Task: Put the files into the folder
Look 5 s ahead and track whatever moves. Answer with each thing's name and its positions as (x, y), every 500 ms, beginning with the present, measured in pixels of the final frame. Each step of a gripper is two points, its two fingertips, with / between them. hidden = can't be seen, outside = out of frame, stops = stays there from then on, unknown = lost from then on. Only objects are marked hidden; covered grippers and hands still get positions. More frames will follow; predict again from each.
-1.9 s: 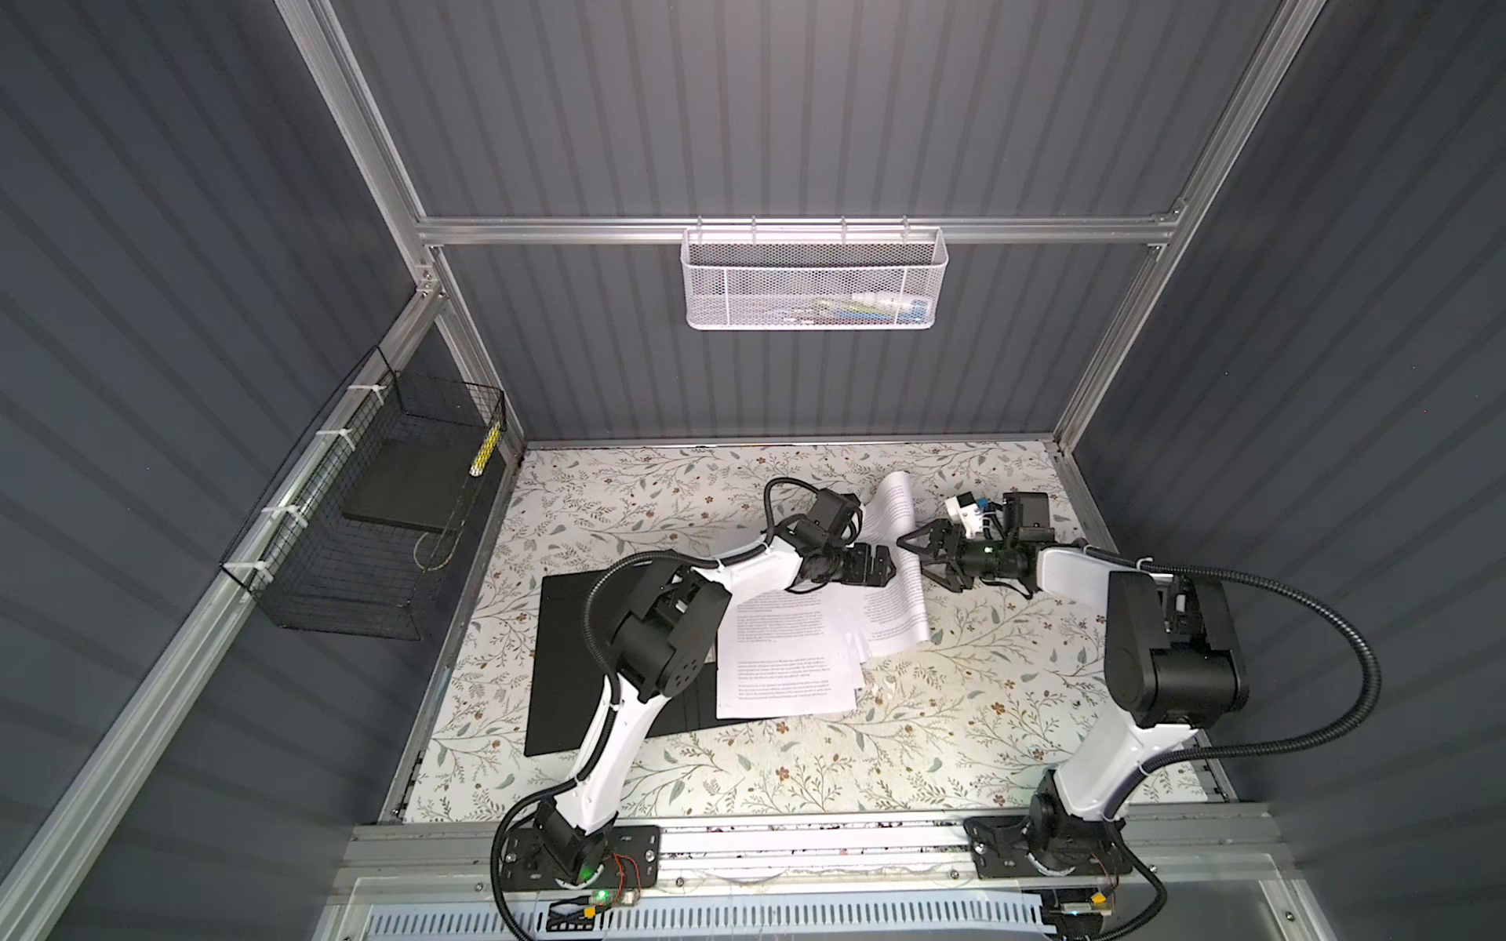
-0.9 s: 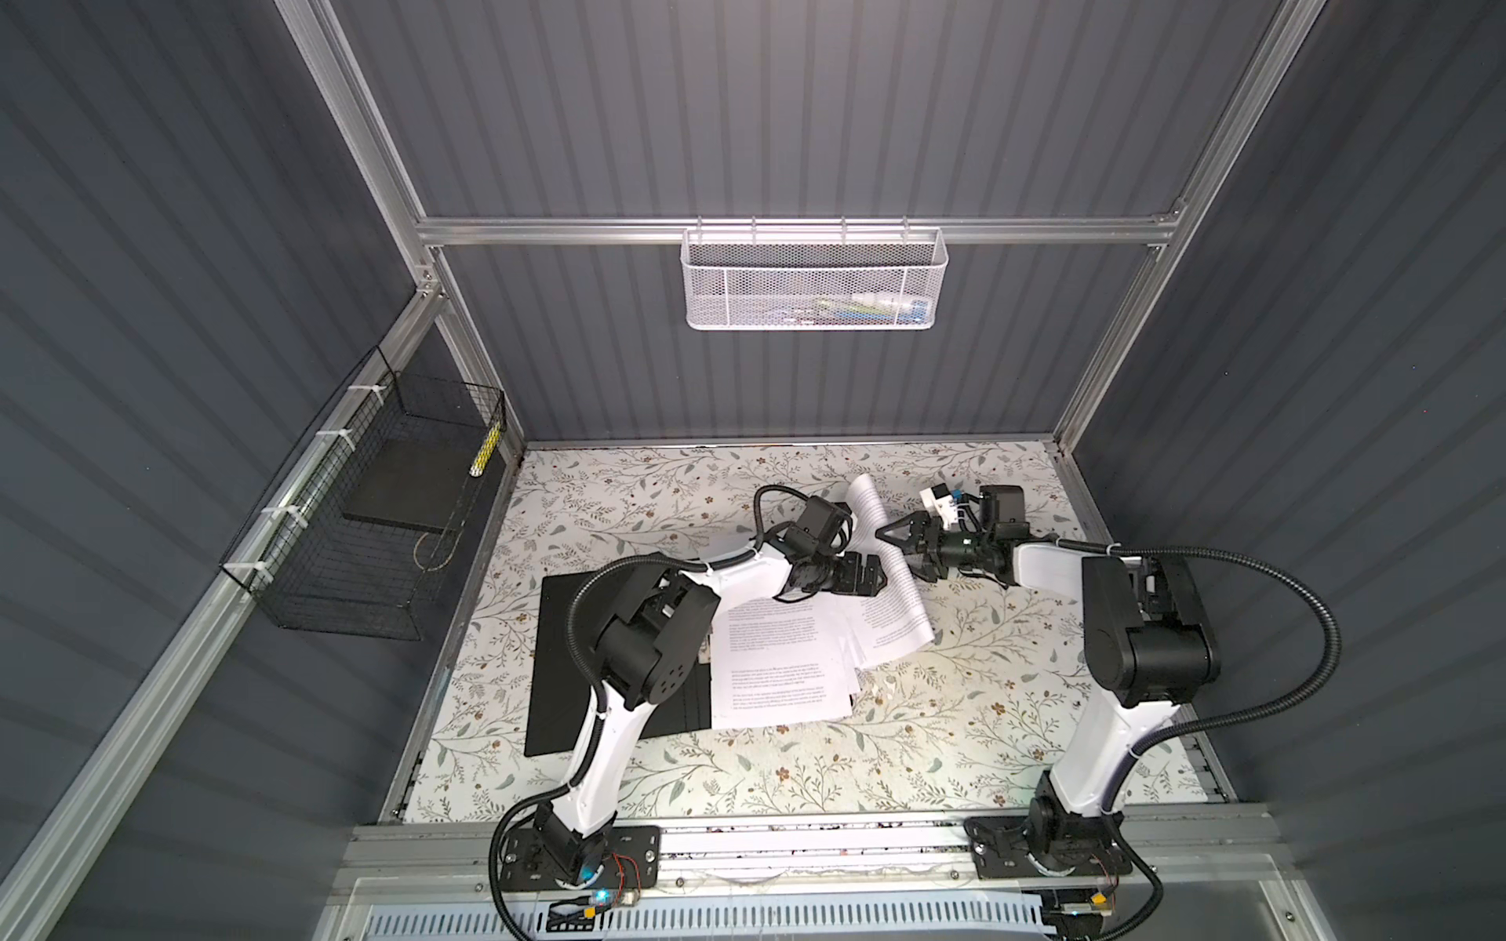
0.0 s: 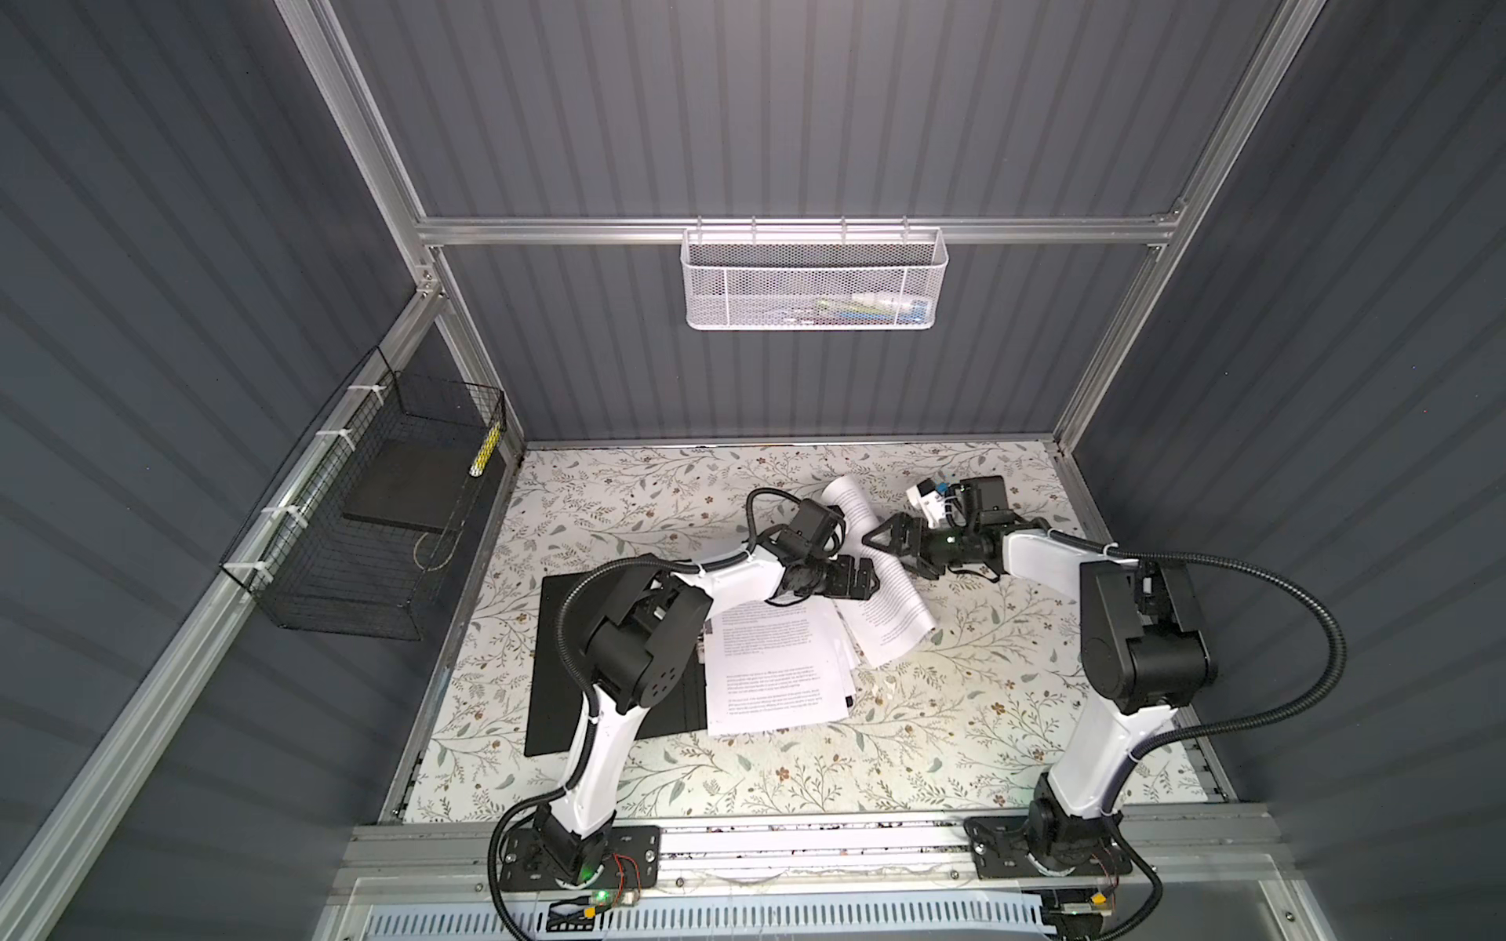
white printed sheet: (873, 576) (875, 581) (874, 580) (865, 570) (803, 603) (780, 649) (767, 670) (766, 670) (765, 666) (767, 657) (769, 649)
robot's left gripper: (829, 582)/(876, 583) (828, 583)/(875, 585) (831, 572)/(878, 575) (789, 490)/(841, 495) (705, 536)/(760, 538) (687, 560)/(743, 560) (669, 653)/(723, 642) (687, 681)/(741, 671) (700, 685)/(754, 675) (678, 568)/(734, 558) (739, 523)/(740, 523)
robot's right gripper: (863, 539)/(888, 558) (868, 569)/(898, 580) (882, 572)/(899, 579) (879, 555)/(890, 561) (829, 593)/(843, 599) (818, 633)/(864, 627) (815, 628)/(859, 629) (798, 609)/(842, 609) (778, 589)/(821, 591) (813, 592)/(847, 591) (828, 739)/(829, 738)

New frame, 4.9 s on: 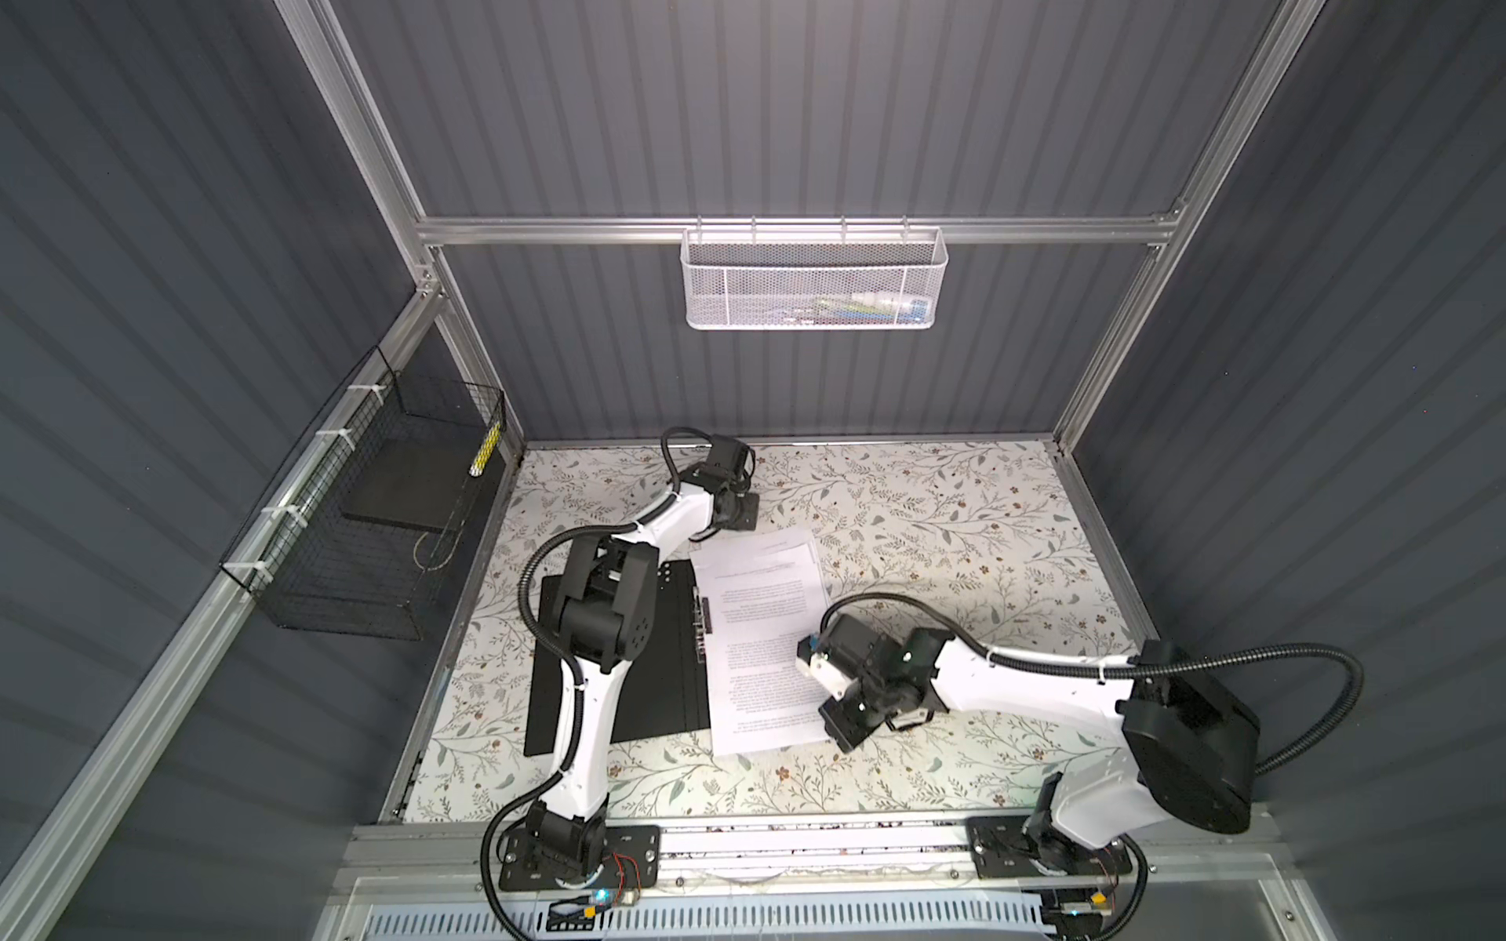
robot's left gripper: (739, 513)/(740, 513) (741, 515)/(743, 515) (739, 542)/(740, 542) (719, 539)/(747, 546) (670, 542)/(727, 543) (678, 656)/(733, 646) (702, 679)/(756, 669) (716, 678)/(769, 670) (576, 645)/(632, 614) (526, 677)/(576, 635) (539, 677)/(586, 636)
robot's right gripper: (828, 731)/(829, 730) (820, 758)/(821, 757) (806, 742)/(807, 741) (802, 722)/(809, 715) (820, 654)/(853, 641) (814, 651)/(857, 639) (800, 663)/(846, 654) (795, 666)/(845, 664) (794, 661)/(844, 662) (790, 663)/(840, 664) (798, 649)/(846, 652)

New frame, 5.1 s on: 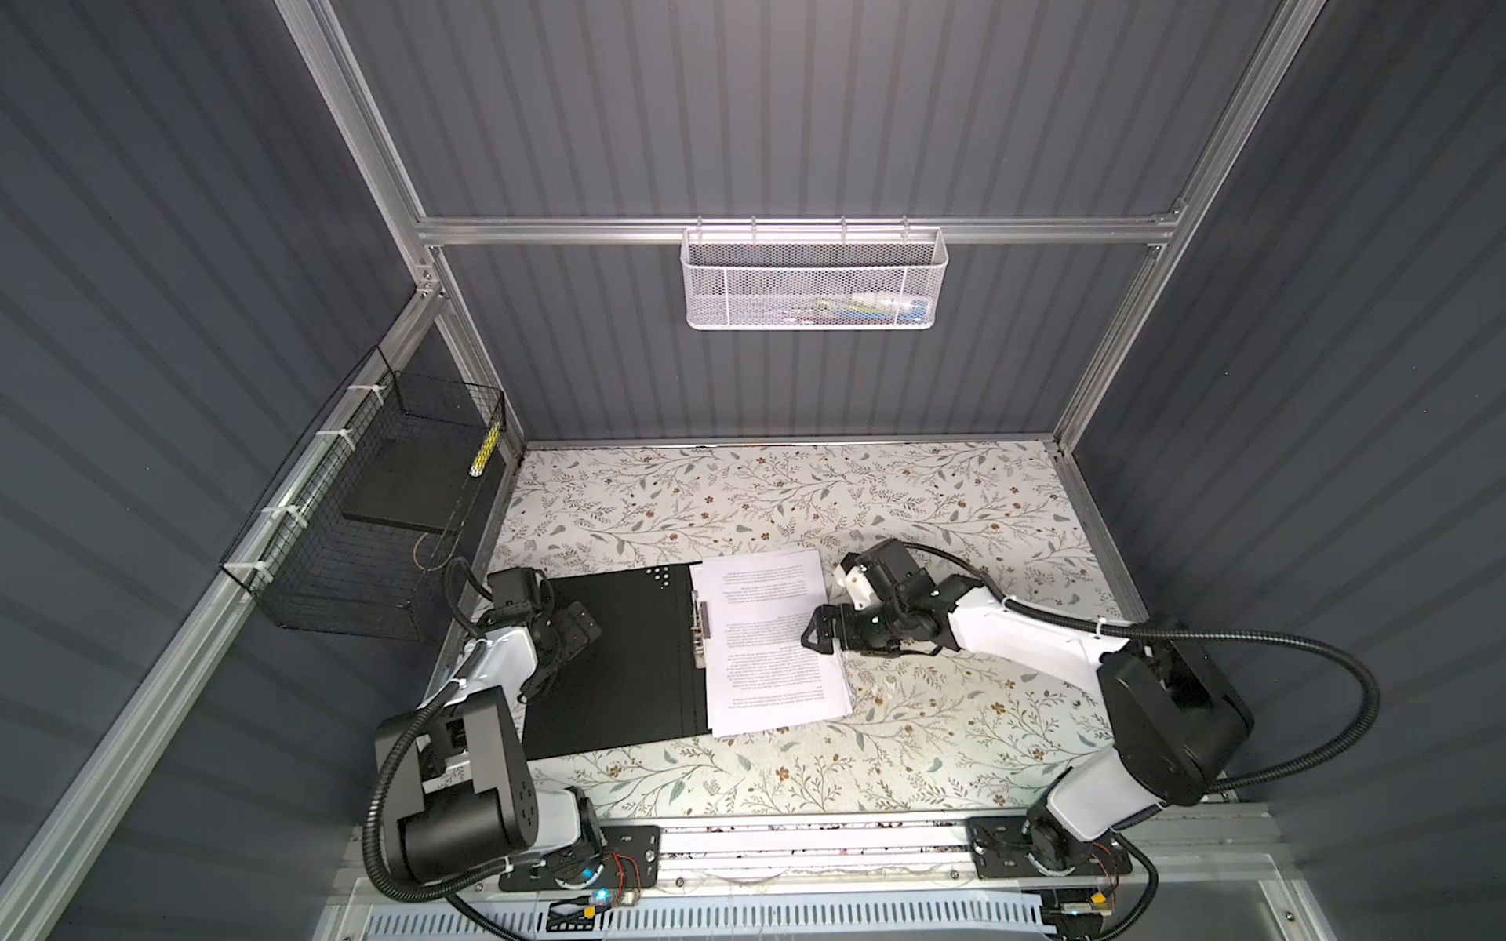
white printed sheet: (772, 640) (772, 640) (772, 640) (783, 639) (841, 640) (856, 642) stops
stack of printed papers: (772, 640) (772, 640) (772, 640) (783, 639) (841, 640) (856, 642) stops
black clip folder: (687, 652) (687, 652) (687, 652) (697, 650) (758, 645) (771, 645) stops
robot's left gripper: (544, 672)/(590, 631) (582, 663)/(629, 628) (520, 665)/(570, 629) (544, 647)/(593, 614) (603, 637)/(646, 604) (604, 621)/(651, 589) (610, 655)/(655, 622) (612, 662)/(657, 629) (614, 665)/(659, 631) (615, 667)/(659, 633) (621, 642)/(657, 615)
robot's right gripper: (803, 642)/(850, 645) (839, 619)/(882, 626) (838, 616)/(876, 625) (837, 605)/(876, 612) (832, 586)/(867, 589) (786, 578)/(813, 579) (758, 580)/(784, 581) (751, 592)/(777, 592) (743, 593)/(766, 593) (743, 592)/(762, 592) (770, 603)/(789, 606)

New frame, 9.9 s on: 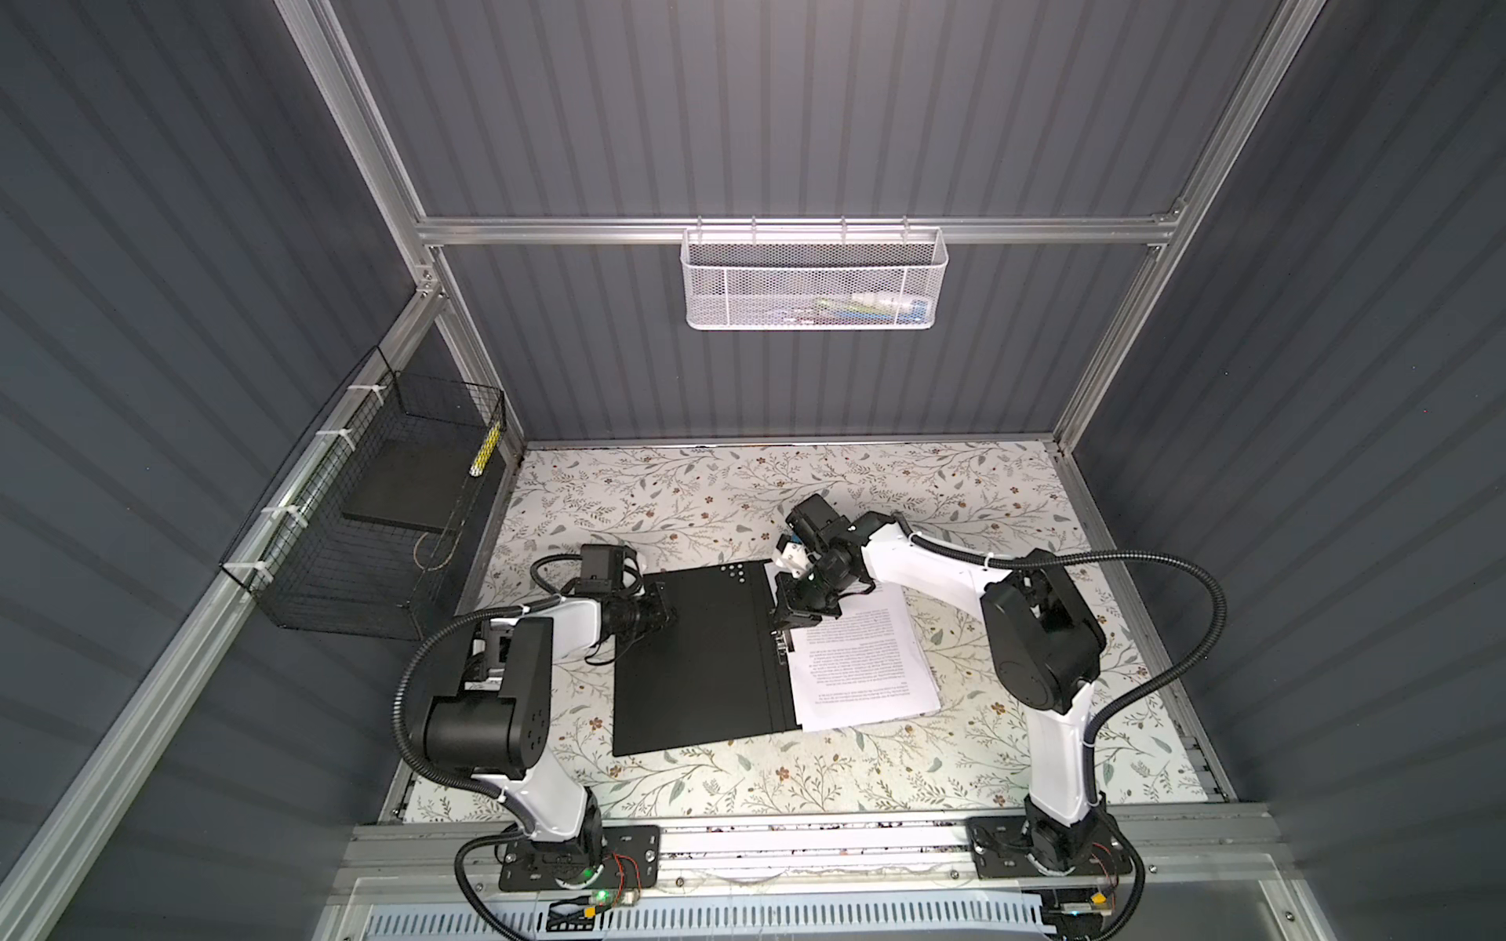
robot's right gripper: (772, 627)/(775, 628) (767, 628)/(770, 628) (767, 632)/(770, 632) (771, 638)/(774, 638) (778, 646)/(779, 646) (781, 655)/(783, 654) (787, 660)/(788, 659) (783, 664)/(784, 663) (781, 660)/(782, 660) (772, 637)/(773, 637) (770, 622)/(782, 621)

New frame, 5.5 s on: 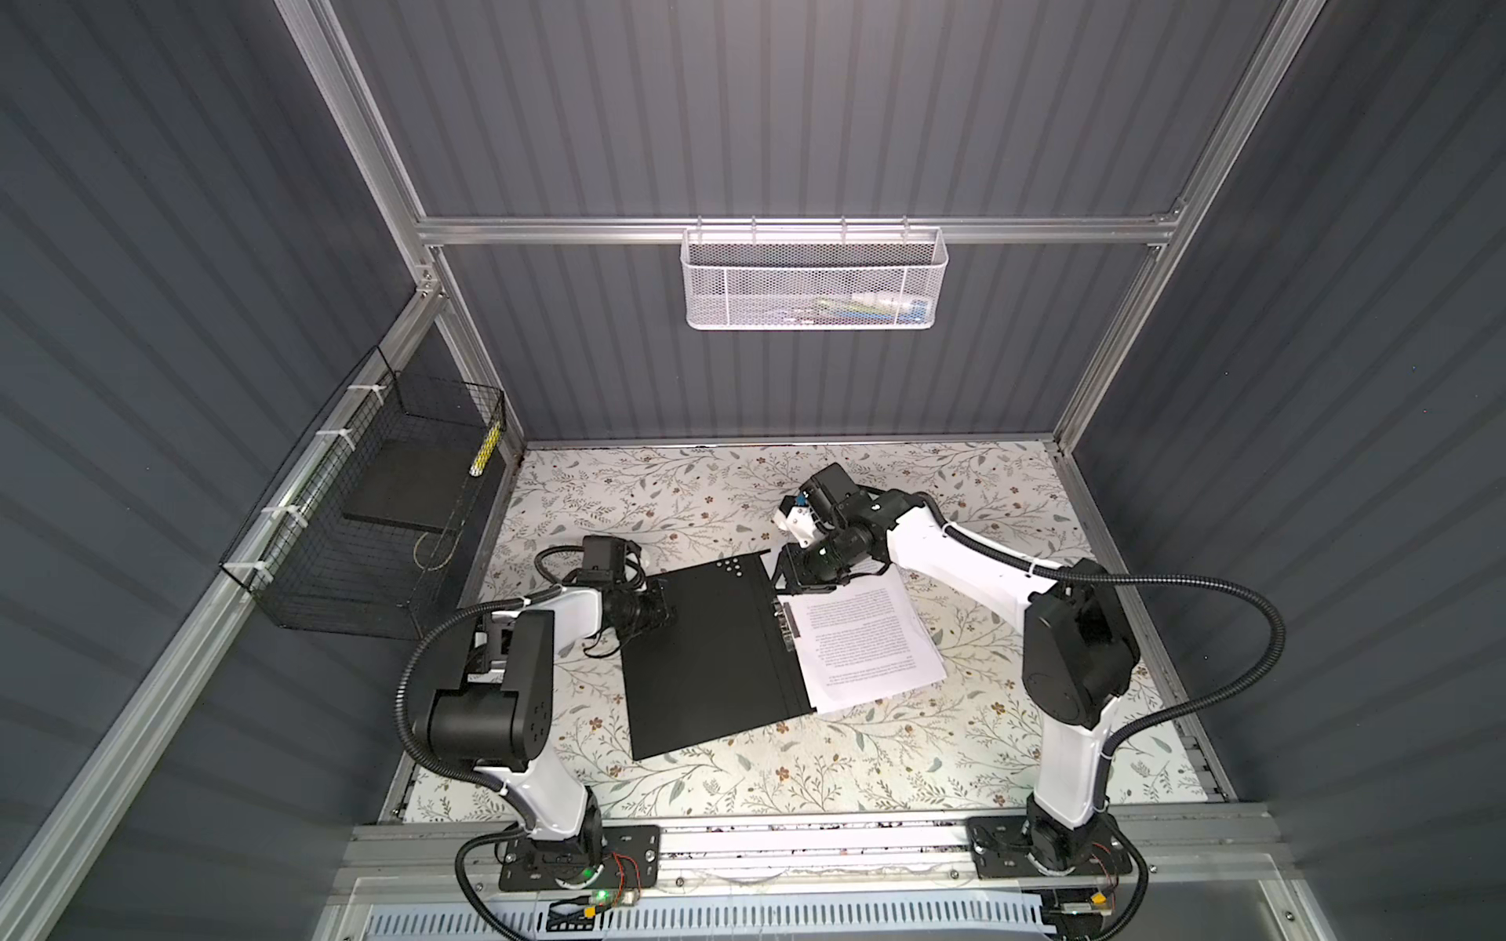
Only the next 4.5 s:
robot's right gripper: (770, 591)/(786, 591) (776, 602)/(787, 602) (775, 604)/(785, 604) (774, 612)/(780, 611) (777, 619)/(779, 619) (783, 628)/(784, 628) (789, 633)/(790, 632) (793, 642)/(794, 641) stops

